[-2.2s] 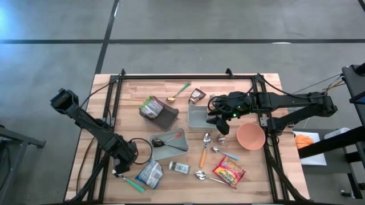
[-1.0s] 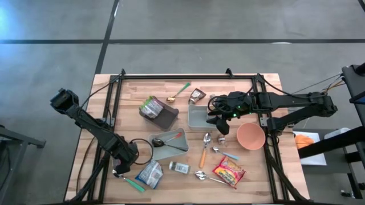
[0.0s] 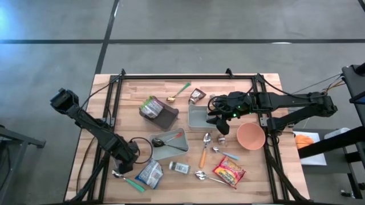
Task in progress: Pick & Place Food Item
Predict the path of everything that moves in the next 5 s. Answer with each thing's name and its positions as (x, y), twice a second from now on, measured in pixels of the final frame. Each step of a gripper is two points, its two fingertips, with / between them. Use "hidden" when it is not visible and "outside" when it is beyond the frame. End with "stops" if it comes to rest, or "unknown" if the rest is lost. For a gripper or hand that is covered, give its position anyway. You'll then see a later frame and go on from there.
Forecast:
pink pouch: hidden hidden (144, 156) (158, 149) (163, 151) (163, 146) (163, 141) (165, 145) (164, 144) (165, 139) (165, 140)
robot's left gripper: (125, 156)/(128, 165) (129, 159)/(132, 168) (145, 153)/(148, 158) (159, 148)/(160, 150) (166, 151)/(166, 153) (169, 144)/(167, 145) (168, 141)/(164, 142) (169, 146)/(166, 146) (169, 144)/(165, 144) (171, 138)/(166, 139) (170, 139)/(165, 139)
robot's right gripper: (206, 122)/(208, 116) (206, 122)/(208, 116) (206, 122)/(208, 116) (203, 119)/(204, 113) (201, 117)/(202, 112) (195, 119)/(194, 112) (189, 134)/(183, 125) (180, 139)/(171, 124) (180, 146)/(168, 132) (176, 144)/(165, 128) (174, 146)/(163, 131)

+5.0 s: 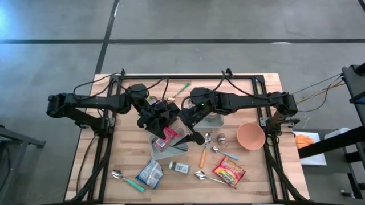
robot's left gripper: (170, 139)/(165, 139) (170, 139)/(164, 139) (170, 139)/(165, 138) (165, 137)/(157, 136) (161, 125)/(150, 126) (156, 123)/(148, 127) stops
robot's right gripper: (174, 146)/(163, 131) (170, 143)/(164, 134) (172, 146)/(166, 137) (177, 143)/(172, 135) (184, 131)/(183, 123) (204, 118)/(205, 110) (212, 120)/(213, 113) (213, 121)/(214, 114) (216, 122)/(217, 114) (216, 123)/(217, 115) (216, 125)/(217, 118)

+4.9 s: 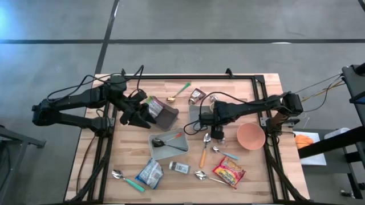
robot's right gripper: (215, 125)/(216, 117) (216, 126)/(217, 118) (216, 128)/(217, 117) (213, 133)/(215, 122) (211, 132)/(214, 121) (208, 129)/(213, 119) (216, 137)/(224, 129) (218, 151)/(227, 143) (218, 159)/(226, 150) (219, 159)/(227, 151) (221, 157)/(225, 152)

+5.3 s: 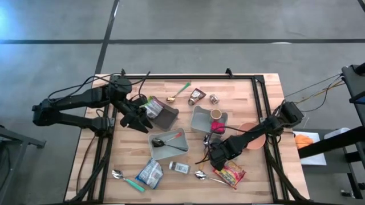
robot's right gripper: (221, 157)/(224, 152) (221, 155)/(225, 150) (221, 154)/(223, 151) (222, 153)/(222, 153) (214, 157)/(214, 157) (214, 156)/(214, 156) (212, 161)/(213, 155) (220, 160)/(221, 152) (224, 162)/(224, 154) (226, 159)/(226, 156) (224, 160)/(224, 159)

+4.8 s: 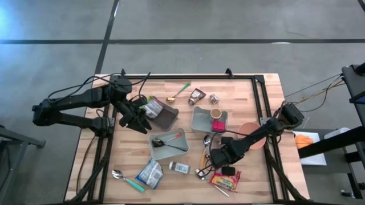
blue-handled spoon: hidden (213, 159) (195, 149) hidden (169, 147) (170, 148) stops
robot's left gripper: (151, 130)/(147, 134) (150, 131)/(146, 134) (151, 129)/(147, 133) (149, 120)/(145, 127) (145, 120)/(141, 128) (144, 120)/(140, 128) (144, 120)/(139, 128) (143, 120)/(139, 128) (143, 121)/(139, 129) (141, 124)/(138, 130) (139, 126)/(137, 132)
robot's right gripper: (226, 158)/(226, 157) (220, 163)/(220, 161) (200, 151)/(200, 150) (180, 139)/(180, 138) (173, 144)/(173, 143) (174, 146)/(174, 145) (175, 144)/(175, 143) (176, 146)/(176, 141) (175, 146)/(175, 138) (174, 141)/(174, 132) (191, 137)/(193, 128)

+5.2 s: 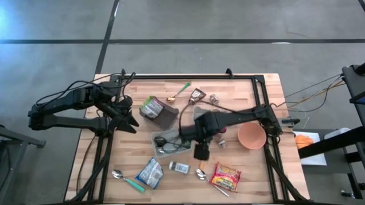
red and yellow noodle packet: (226, 178) (226, 178) (226, 178) (226, 178) (225, 178) (225, 177) (224, 170) (226, 169) (227, 169) (226, 169) (221, 167)
robot's right gripper: (201, 148)/(203, 139) (221, 170)/(225, 162) (230, 183)/(237, 181) (236, 195)/(241, 190) (232, 196)/(238, 190) (234, 193)/(235, 191) (236, 181)/(236, 181) (231, 170)/(231, 170) (228, 168)/(228, 168) (228, 174)/(228, 174) (224, 179)/(224, 179)

